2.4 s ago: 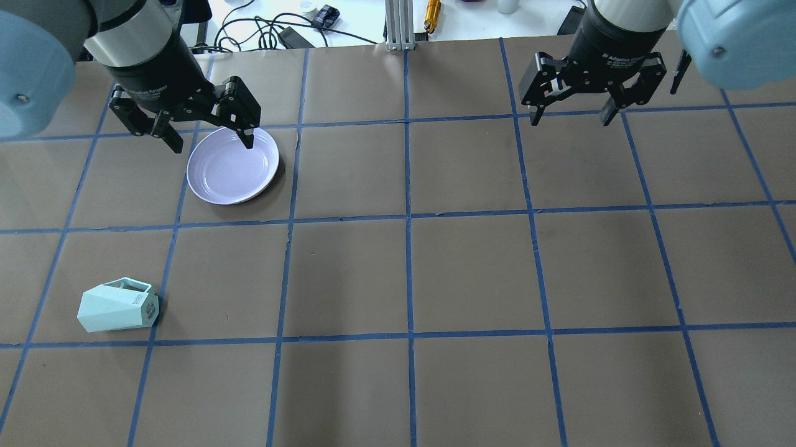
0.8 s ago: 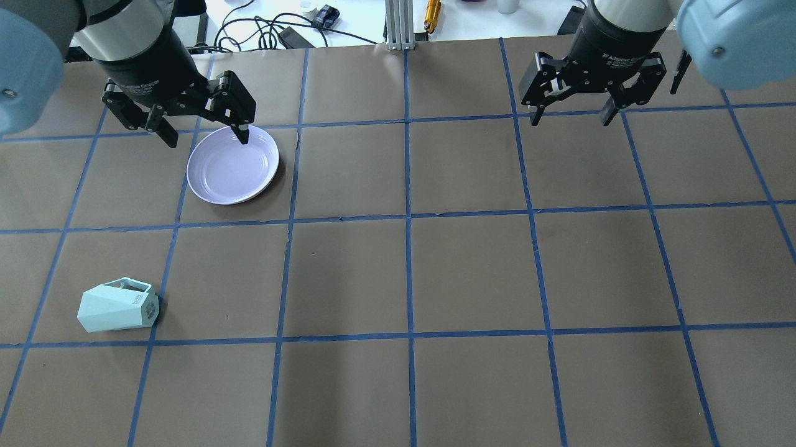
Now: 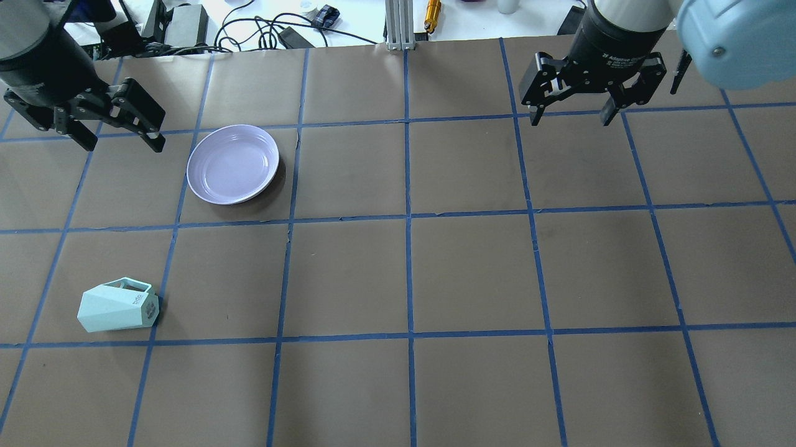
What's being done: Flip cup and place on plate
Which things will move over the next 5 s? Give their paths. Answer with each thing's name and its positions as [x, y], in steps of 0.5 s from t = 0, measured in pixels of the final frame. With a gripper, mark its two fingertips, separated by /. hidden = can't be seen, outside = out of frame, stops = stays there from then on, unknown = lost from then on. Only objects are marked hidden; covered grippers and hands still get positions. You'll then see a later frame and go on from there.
mint green faceted cup: [118, 305] [118, 305] [118, 305] [118, 305] [118, 305] [118, 305] [118, 305] [118, 305] [118, 306] [118, 306] [102, 295]
robot's left gripper: [98, 147]/[161, 148] [42, 161]/[99, 164] [5, 191]/[53, 193] [0, 226]/[38, 225] [20, 253]/[47, 245] [51, 282]/[64, 268] [71, 305]/[74, 287] [89, 311]/[84, 294] [107, 305]/[99, 296] [105, 304]/[104, 303] [91, 292]/[90, 292]

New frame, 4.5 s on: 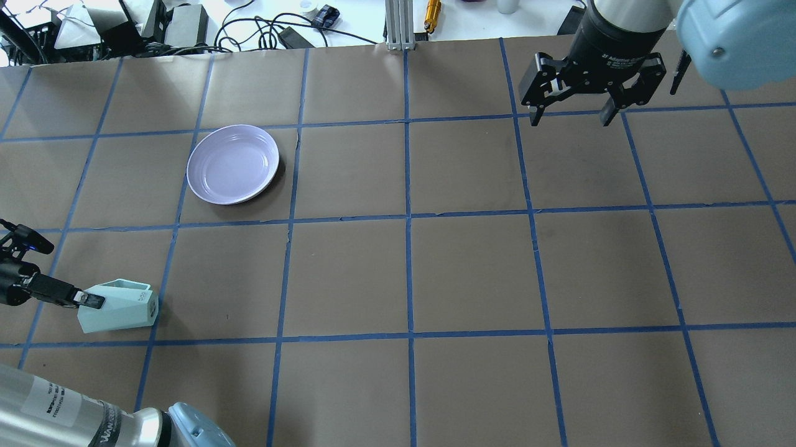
mint green faceted cup: [118, 307] [103, 296] [85, 255] [109, 192] [152, 159] [190, 136] [206, 141] [218, 146] [225, 149] stops
robot's left gripper: [106, 304]/[104, 303] [92, 293]/[91, 293] [77, 249]/[77, 248] [104, 181]/[104, 180] [166, 142]/[168, 142] [205, 131]/[207, 131] [220, 139]/[221, 140] [229, 147]/[231, 148] [238, 150]/[240, 151] [236, 151]/[238, 152] [231, 152]/[241, 157]

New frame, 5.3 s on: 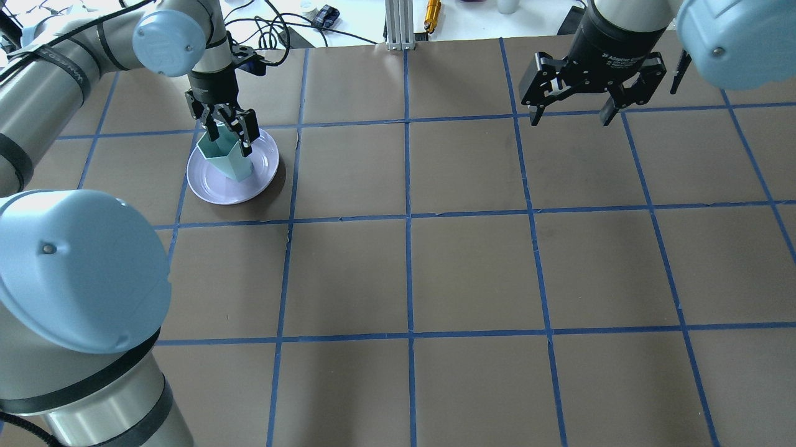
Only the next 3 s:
robot's left gripper: [216, 140]/[245, 153] [196, 121]/[237, 134] [187, 118]/[242, 126] [192, 146]/[256, 152] [192, 172]/[256, 175] [187, 165]/[251, 163] [180, 159]/[245, 153]

